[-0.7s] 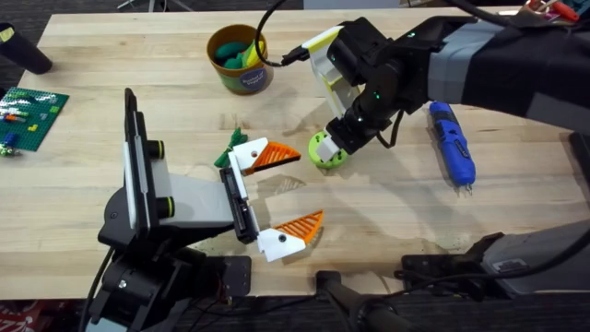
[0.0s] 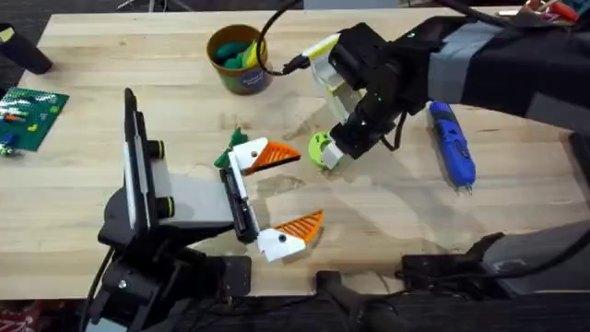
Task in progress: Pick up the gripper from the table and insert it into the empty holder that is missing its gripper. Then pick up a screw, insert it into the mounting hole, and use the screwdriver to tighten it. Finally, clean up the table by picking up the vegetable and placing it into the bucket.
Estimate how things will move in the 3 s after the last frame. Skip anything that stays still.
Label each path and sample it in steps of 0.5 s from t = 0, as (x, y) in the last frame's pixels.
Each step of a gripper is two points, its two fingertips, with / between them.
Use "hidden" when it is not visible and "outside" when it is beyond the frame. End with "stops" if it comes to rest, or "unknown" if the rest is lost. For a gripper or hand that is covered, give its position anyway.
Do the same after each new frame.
right gripper: (328, 163)/(335, 145) (329, 161)/(334, 145) (329, 160)/(333, 146) (330, 157)/(332, 146) (332, 154)/(330, 146) (339, 151)/(336, 141) (355, 143)/(349, 130)

